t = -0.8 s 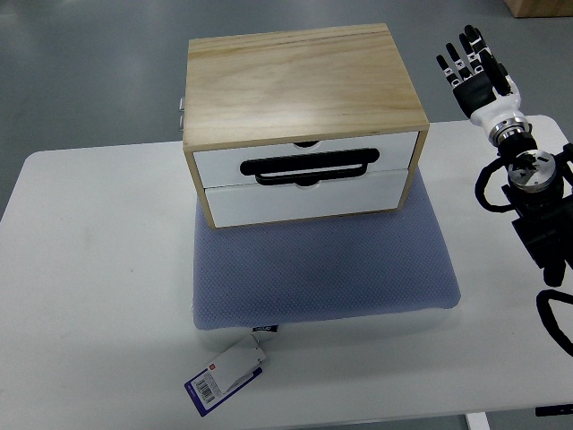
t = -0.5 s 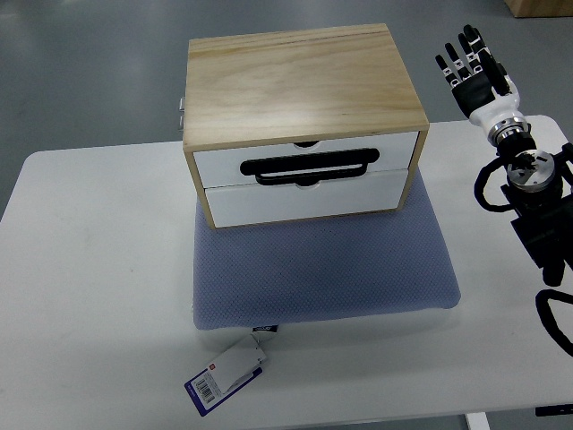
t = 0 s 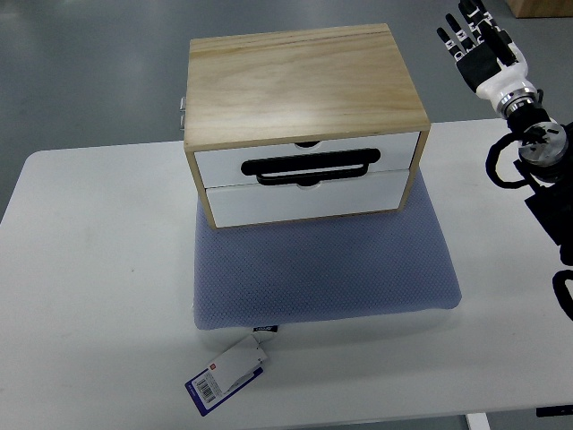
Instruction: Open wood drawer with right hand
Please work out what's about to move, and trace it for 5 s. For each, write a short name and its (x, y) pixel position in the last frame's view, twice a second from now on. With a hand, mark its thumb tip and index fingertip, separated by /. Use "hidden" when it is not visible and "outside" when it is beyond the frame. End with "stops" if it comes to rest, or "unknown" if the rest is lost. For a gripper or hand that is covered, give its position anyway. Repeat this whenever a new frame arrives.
white-fronted wooden drawer with black handle: (306, 160) (306, 160) (306, 160) (306, 160) (306, 160) (306, 160) (306, 160) (306, 160) (307, 162) (308, 170) (308, 178)
right robot hand: (484, 24)/(466, 1) (415, 60)/(385, 23) (346, 95)/(305, 45) (292, 130)/(244, 71) (303, 164)/(260, 110) (315, 197)/(276, 150) (321, 209)/(285, 163) (326, 216)/(292, 167) (329, 225)/(296, 178) (326, 232)/(287, 189) (326, 251)/(280, 210)

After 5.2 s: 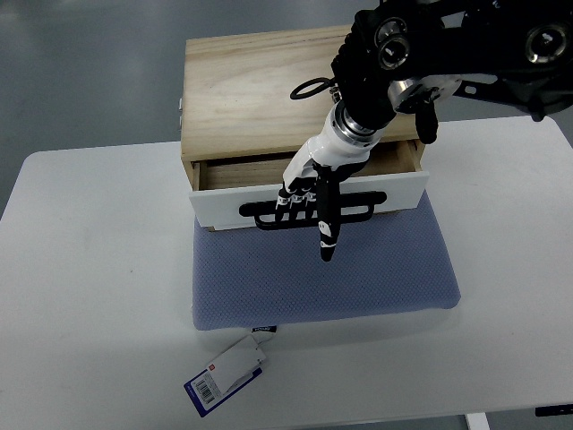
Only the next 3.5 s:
right robot hand: (326, 260)/(278, 219) (319, 263)/(268, 226) (339, 266)/(286, 227) (341, 275)/(285, 235) (311, 206)/(245, 155) (282, 103)/(213, 39) outside (507, 6)/(486, 0)

